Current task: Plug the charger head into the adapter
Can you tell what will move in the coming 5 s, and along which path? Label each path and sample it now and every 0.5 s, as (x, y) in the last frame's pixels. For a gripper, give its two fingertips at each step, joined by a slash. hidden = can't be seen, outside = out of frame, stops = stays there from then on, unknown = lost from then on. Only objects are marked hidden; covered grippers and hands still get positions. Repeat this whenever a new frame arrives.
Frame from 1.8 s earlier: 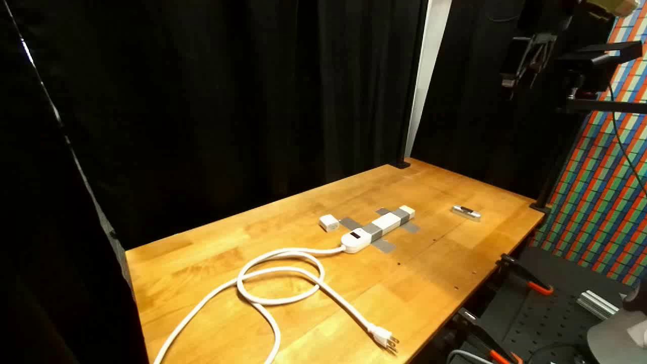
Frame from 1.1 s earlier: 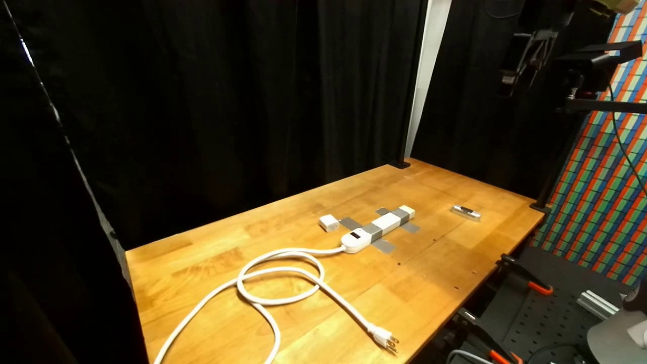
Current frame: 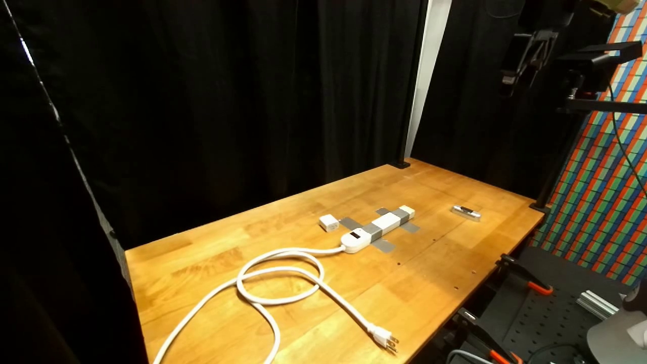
gripper: (522, 89)/(505, 96) (469, 91)/(450, 97) (406, 108)/(387, 117) (391, 144)/(370, 152) (387, 184)/(365, 193) (356, 203)/(336, 219) (343, 199)/(323, 215) (344, 203)/(323, 216) (346, 209)/(325, 220) (347, 213)/(324, 222) (345, 222)/(322, 232)

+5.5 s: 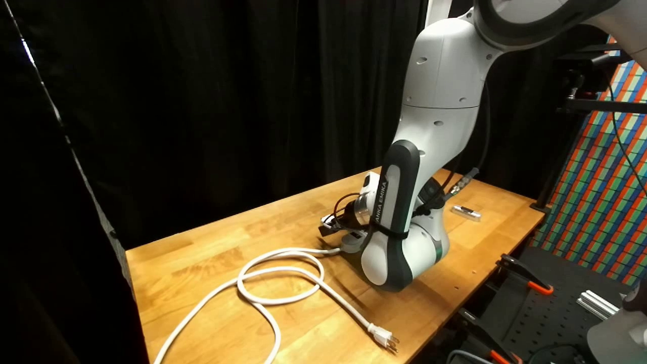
white charger head: (330, 222) (331, 223) (330, 223) (339, 213) (366, 209) (395, 215) (402, 183) (405, 171) (404, 175) (402, 180) (398, 182)
gripper: (342, 218)/(320, 231) (340, 220)/(322, 231) (335, 222)/(324, 229) (342, 215)/(331, 223) (369, 201)/(359, 210) (404, 212)/(396, 222) (405, 177)/(401, 190) (408, 162)/(407, 175) (411, 161)/(417, 174) (397, 172)/(406, 182) (392, 182)/(405, 186)

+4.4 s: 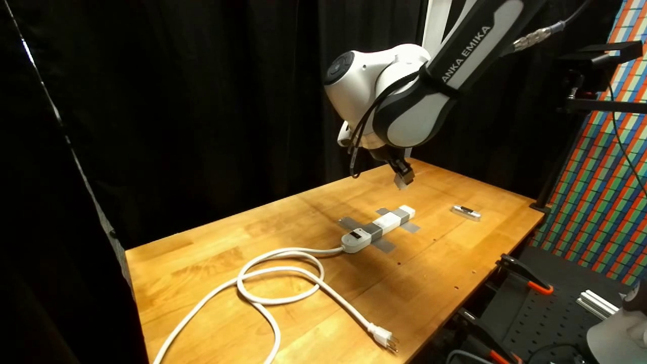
white charger head: (403, 180) (399, 182) (395, 184) (391, 189) (388, 193) (389, 199) (392, 205) (392, 207) stops
gripper: (399, 170)/(408, 180) (392, 181)/(405, 186) (387, 180)/(401, 181) (383, 186)/(397, 186) (380, 191)/(395, 192) (383, 196)/(397, 200) (386, 201)/(398, 207) stops

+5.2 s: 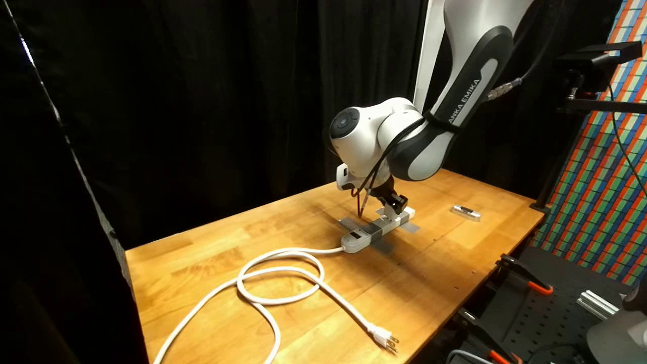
white charger head: (391, 211) (391, 212) (390, 212) (383, 210) (379, 207) (377, 203) (376, 198) (384, 199) (389, 205) (387, 210) (387, 210)
gripper: (386, 204)/(398, 211) (385, 204)/(397, 211) (385, 204)/(397, 210) (380, 203)/(392, 210) (374, 202)/(386, 209) (374, 201)/(385, 208) (370, 192)/(382, 198) (378, 192)/(390, 198) (384, 199)/(396, 204) stops

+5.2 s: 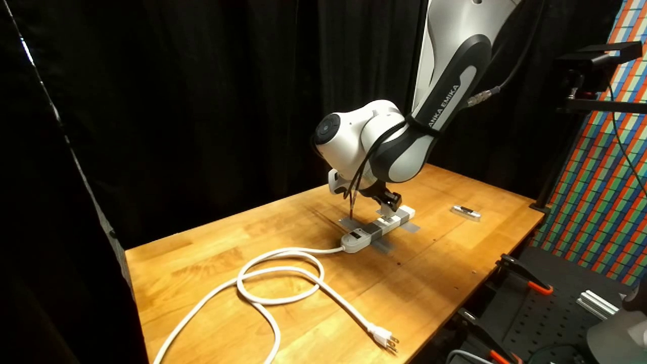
gripper: (382, 202)/(394, 208) (383, 204)/(395, 210) (383, 205)/(395, 210) (383, 205)/(395, 210) (380, 210)/(403, 223) (368, 181)/(389, 198) (375, 177)/(387, 186) (388, 196)/(390, 198) (386, 199)/(390, 201) (390, 201)/(393, 203) (391, 206)/(394, 207)

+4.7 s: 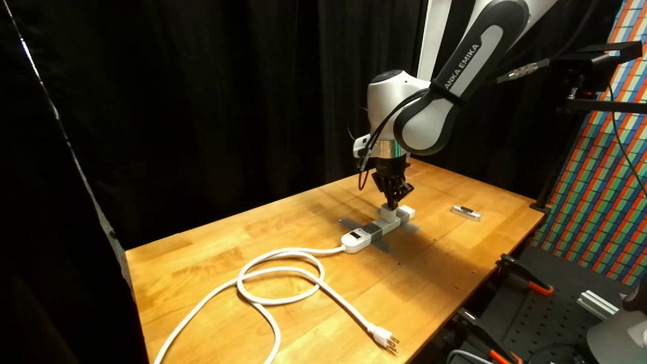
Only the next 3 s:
gripper: (391, 205)/(394, 207) (390, 205)/(394, 207) (389, 205)/(393, 207) (391, 205)/(395, 206) (391, 205)/(395, 207) (382, 194)/(396, 202) (375, 155)/(397, 170)

